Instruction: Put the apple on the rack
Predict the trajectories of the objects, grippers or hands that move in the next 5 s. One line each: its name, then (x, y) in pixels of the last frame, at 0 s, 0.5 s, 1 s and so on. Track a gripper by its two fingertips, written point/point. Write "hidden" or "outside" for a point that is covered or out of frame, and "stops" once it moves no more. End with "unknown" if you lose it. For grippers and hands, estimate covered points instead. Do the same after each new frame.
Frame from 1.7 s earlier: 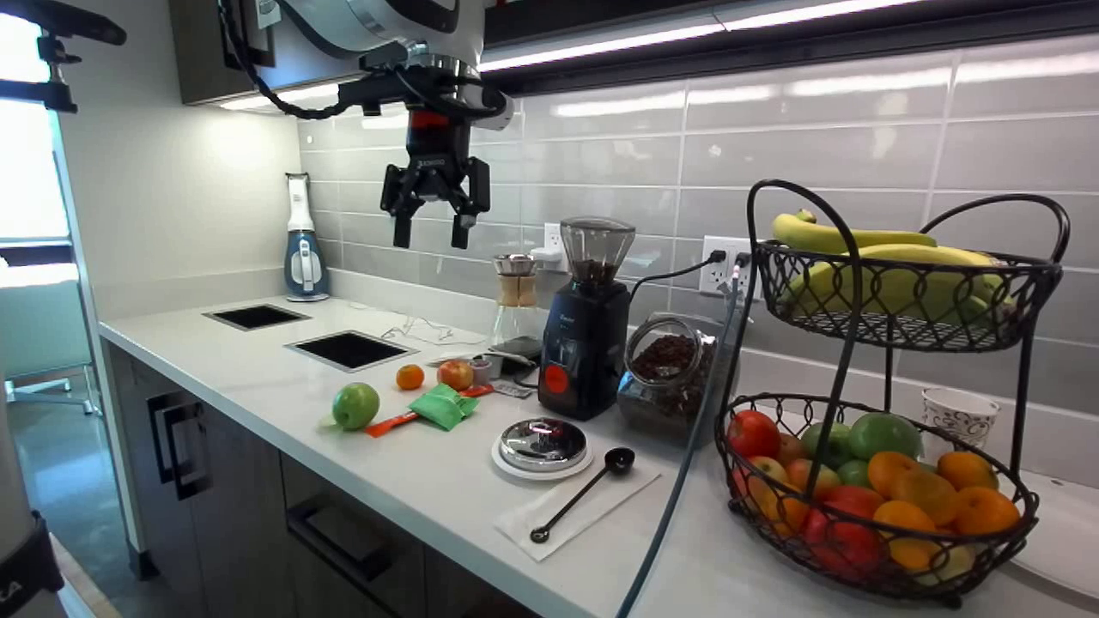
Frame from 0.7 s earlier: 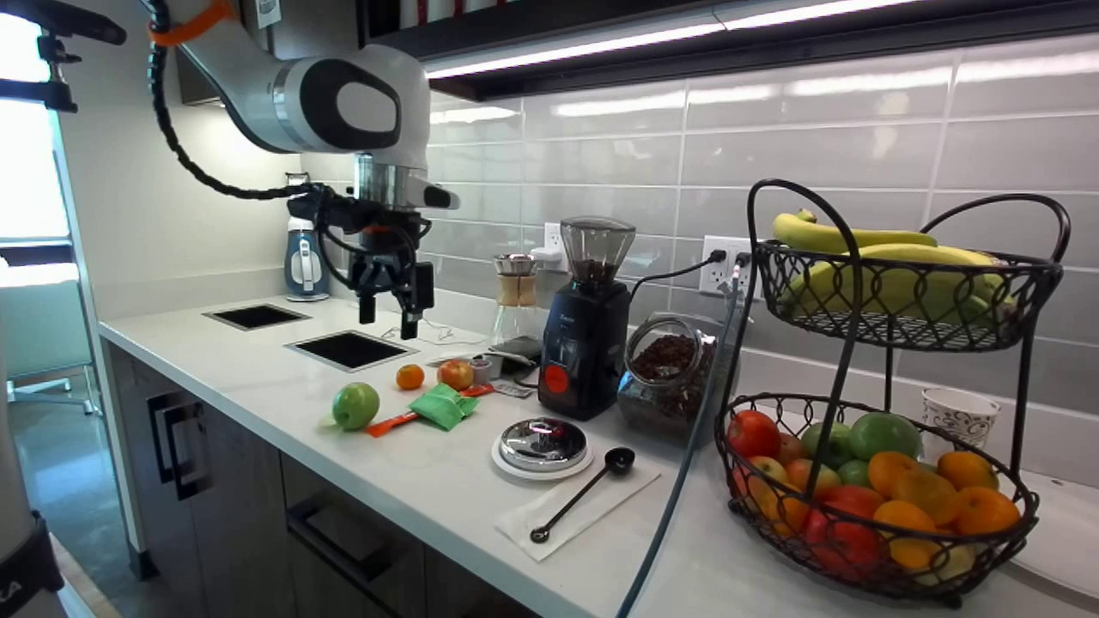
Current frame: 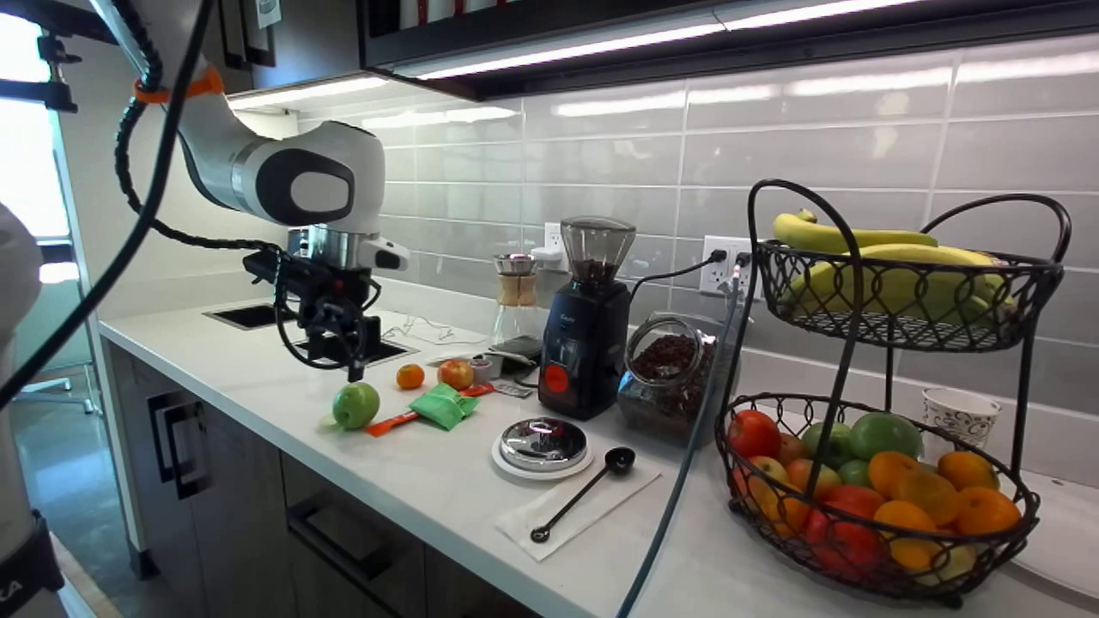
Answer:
green apple: (355, 407) (355, 407) (355, 407) (355, 407) (355, 407) (355, 407) (355, 409) (379, 401) (432, 372) (480, 345) (517, 344)
gripper: (355, 379)/(317, 360) (355, 391)/(310, 378) (370, 392)/(322, 386) (373, 397)/(325, 391) (375, 401)/(333, 397) (380, 402)/(334, 399) (378, 404)/(340, 400) (393, 409)/(359, 398) (452, 369)/(419, 366) (483, 341)/(451, 347) (503, 337)/(472, 348)

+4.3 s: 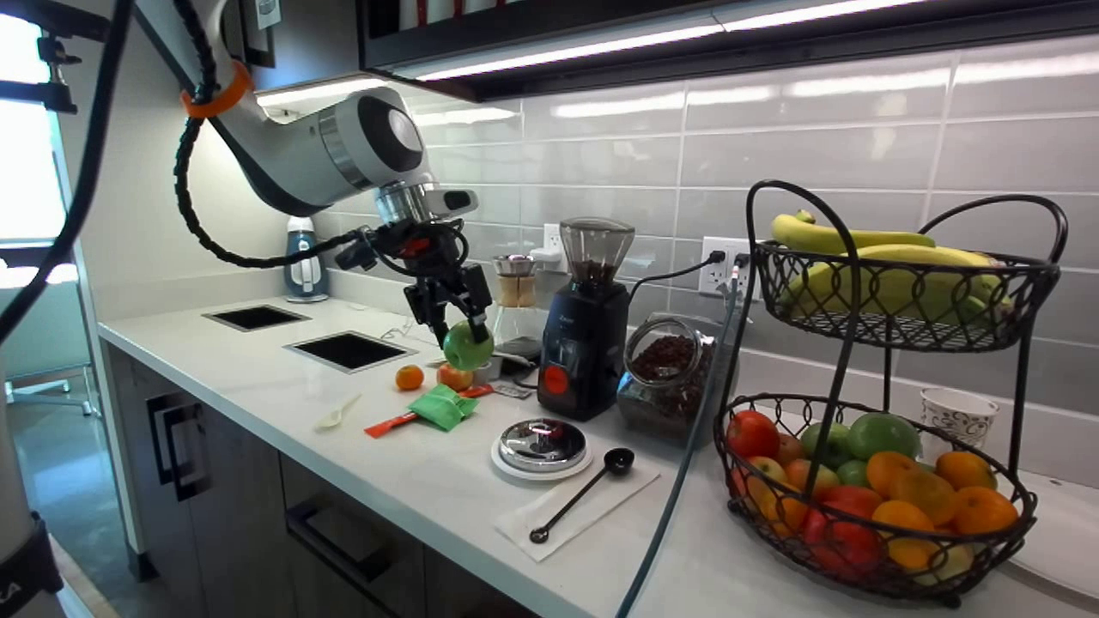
green apple: (467, 345) (505, 344) (543, 343) (590, 367) (631, 381) (642, 383) (689, 390) (735, 397) (756, 407) (822, 462) (822, 465)
gripper: (483, 340)/(452, 346) (485, 342)/(452, 349) (553, 328)/(523, 349) (605, 348)/(572, 379) (651, 361)/(613, 397) (656, 363)/(616, 397) (717, 349)/(681, 395) (754, 373)/(713, 418) (773, 383)/(732, 427) (785, 379)/(731, 431) (789, 358)/(733, 407)

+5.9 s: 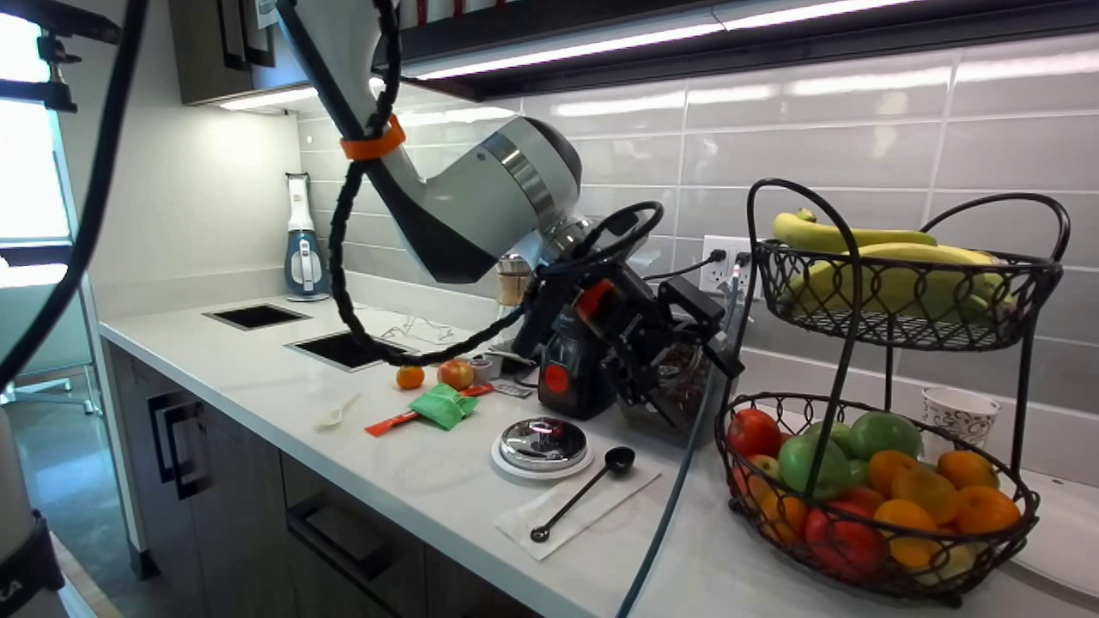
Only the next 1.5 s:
gripper: (738, 373)/(685, 420) (663, 386)/(611, 407) (635, 376)/(580, 384) (637, 367)/(579, 374)

